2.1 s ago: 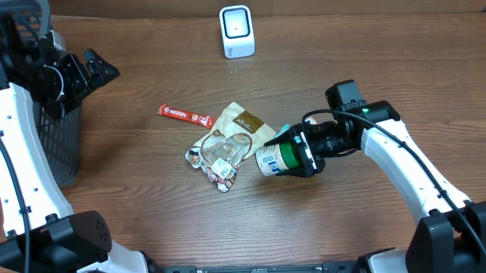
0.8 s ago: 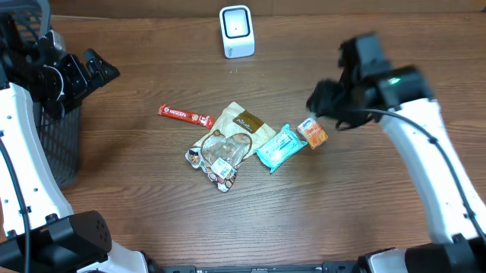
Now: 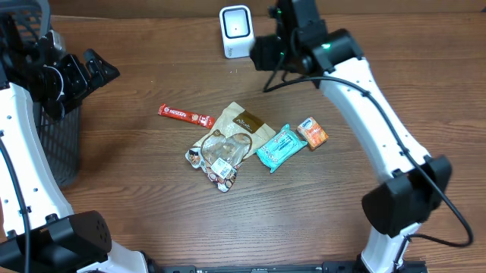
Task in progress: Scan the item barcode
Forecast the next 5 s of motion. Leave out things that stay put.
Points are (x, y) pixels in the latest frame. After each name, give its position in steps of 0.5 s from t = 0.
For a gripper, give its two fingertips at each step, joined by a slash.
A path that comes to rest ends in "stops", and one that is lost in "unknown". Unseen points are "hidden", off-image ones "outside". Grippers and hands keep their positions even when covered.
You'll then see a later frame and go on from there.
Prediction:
white jar with green lid: hidden (245, 4) (238, 3) (239, 8) (237, 17) (239, 16) (244, 14) hidden (400, 118) (400, 135) (400, 142)
robot's right gripper: (253, 51)/(275, 49) (236, 8)/(257, 4) (234, 4)/(255, 1) (233, 15)/(252, 13) (233, 23)/(252, 20) (235, 23)/(253, 21) (250, 8)/(271, 6) (370, 51)/(395, 59) (391, 128)/(408, 142) (381, 140)/(410, 164) (383, 106)/(410, 123)

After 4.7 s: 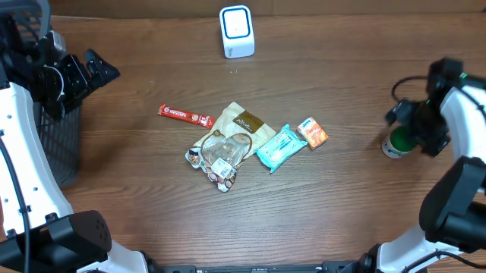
small orange tissue pack: (312, 133) (312, 133) (312, 133) (313, 135) (314, 143) (314, 147) (314, 149) (315, 153) (316, 143) (318, 131) (318, 133)
robot's right gripper: (393, 122)/(424, 147) (366, 111)/(380, 117) (329, 126)/(334, 127) (316, 134)/(323, 134) (316, 150)/(324, 152) (319, 145)/(329, 147) (317, 148)/(327, 150) (322, 153)/(322, 153) (327, 139)/(327, 139) stops

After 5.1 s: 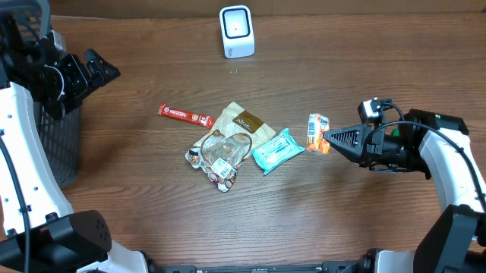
small orange tissue pack: (318, 133) (317, 133) (333, 111) (323, 64) (264, 33) hidden hidden hidden hidden (273, 36) (337, 131)
robot's right gripper: (325, 136)/(325, 137) (324, 133)/(324, 133) (342, 123)/(342, 123) (332, 54)/(332, 54) (271, 31)/(271, 31) (259, 28)/(259, 28) (248, 8)/(248, 8) (245, 13)/(245, 13) (240, 28)/(240, 28) (250, 24)/(251, 23) (333, 110)/(333, 110)

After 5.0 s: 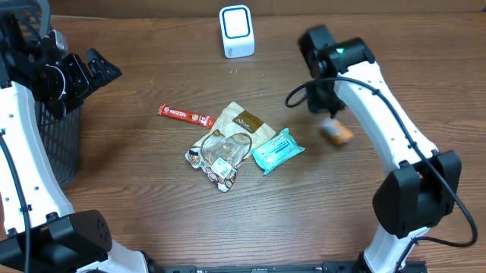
small orange tissue pack: (336, 131) (356, 123) (366, 120) stops
teal wipes packet: (277, 152) (277, 152) (281, 150) (288, 147) (294, 145) (297, 145) (302, 145) (306, 148) stops
robot's right gripper: (330, 106)/(331, 106) (341, 128)/(349, 129) (291, 133)/(303, 135) (283, 150)/(295, 150) (311, 139)/(321, 139) (283, 125)/(308, 133) (280, 141)/(291, 146) (299, 170)/(315, 172) (299, 151)/(318, 151) (303, 147)/(326, 146) (304, 151)/(326, 150)

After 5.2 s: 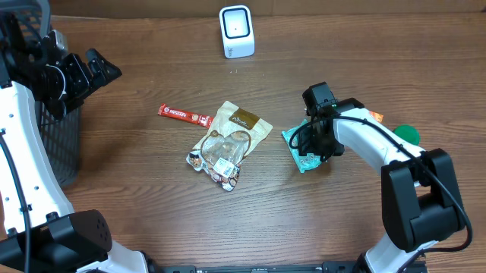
teal wipes packet: (305, 146) (304, 147) (304, 148) (315, 149) (325, 135) (331, 128) (335, 134) (330, 138) (326, 138) (320, 140) (327, 137)
robot's right gripper: (303, 152)/(324, 151) (305, 154)/(313, 154) (307, 154)/(311, 155) (321, 148)/(325, 148) (328, 137)/(331, 137) (334, 143)/(337, 143) (337, 150)/(338, 149) (329, 152)/(330, 152) (327, 152)/(328, 152) (317, 154)/(318, 154) (333, 146)/(333, 145)

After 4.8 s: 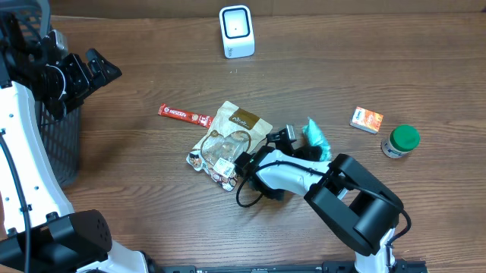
teal wipes packet: (317, 141) (342, 131) (337, 138) hidden hidden (333, 146) stops
robot's right gripper: (321, 152)/(321, 152) (344, 145)/(344, 145) (341, 152)/(341, 152) (316, 163)/(325, 153) (314, 158)/(329, 151) (329, 147)/(330, 147) (328, 154)/(329, 154) (323, 166)/(323, 166) (339, 148)/(339, 148) (334, 156)/(337, 157) (320, 153)/(340, 160)

